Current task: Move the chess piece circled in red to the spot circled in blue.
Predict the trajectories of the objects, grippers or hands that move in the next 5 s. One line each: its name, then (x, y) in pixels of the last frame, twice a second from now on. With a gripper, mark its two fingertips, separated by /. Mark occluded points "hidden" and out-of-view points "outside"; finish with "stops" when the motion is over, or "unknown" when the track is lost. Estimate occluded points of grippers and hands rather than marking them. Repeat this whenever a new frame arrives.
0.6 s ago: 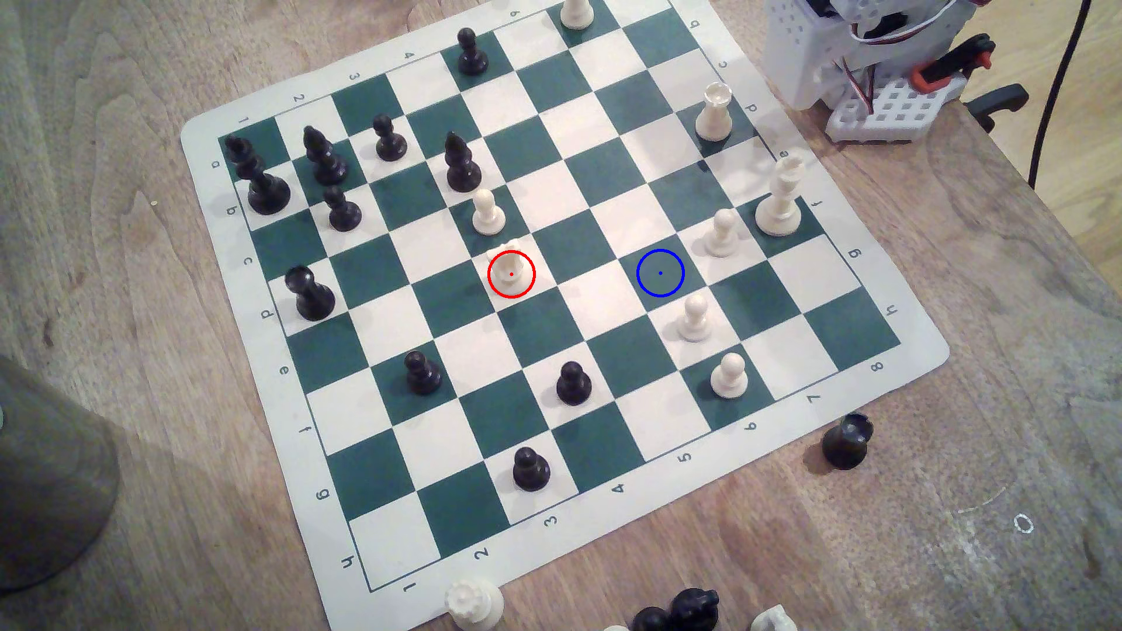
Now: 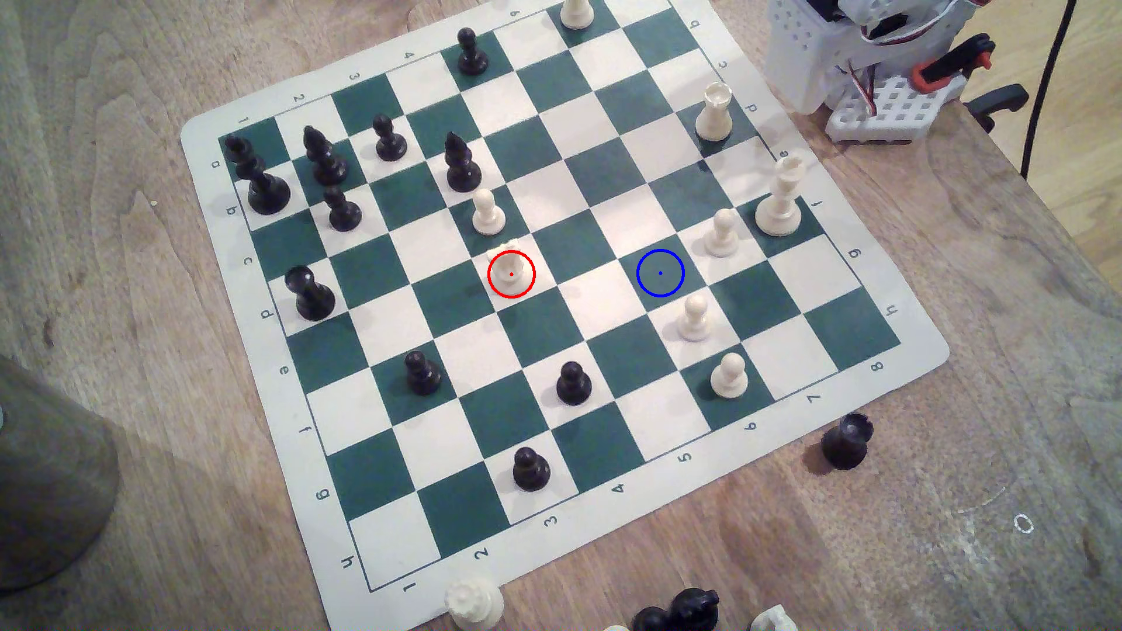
white robot gripper: outside outside outside outside (536, 193)/(522, 181) (581, 240)/(566, 227) (573, 271)/(553, 231) (553, 284)/(533, 235) (535, 292)/(516, 241) (520, 285)/(502, 243) (514, 274)/(501, 243)

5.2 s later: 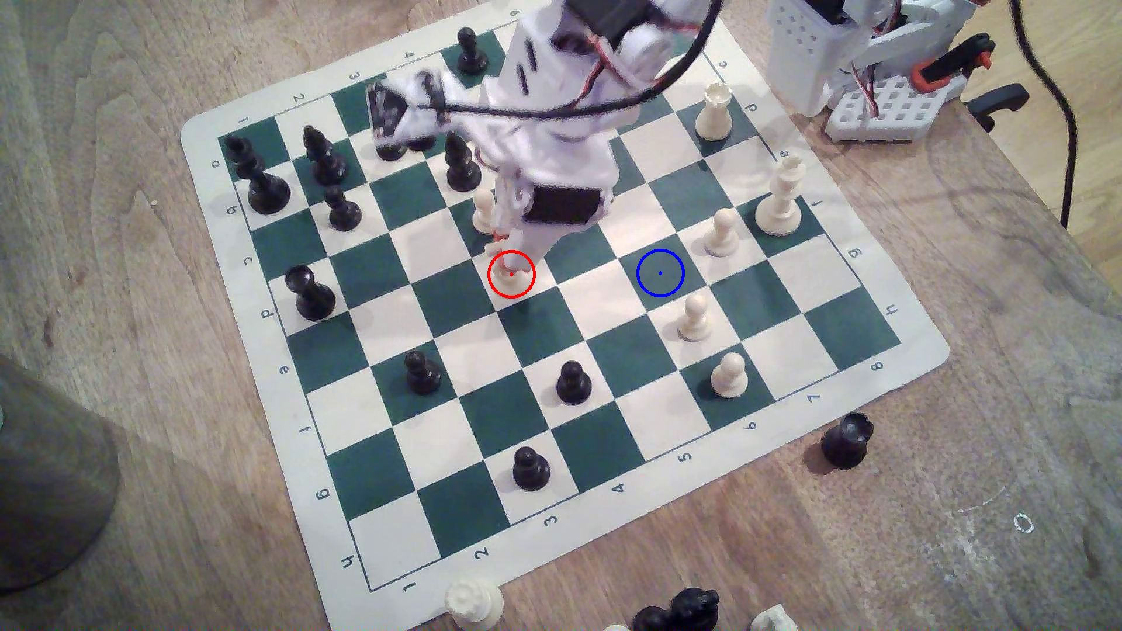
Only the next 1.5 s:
white chess piece: (510, 268) (592, 262) (647, 263) (663, 267)
white robot gripper: (514, 270)/(501, 242) (595, 260)/(585, 231) (649, 260)/(637, 231) (663, 266)/(648, 238)

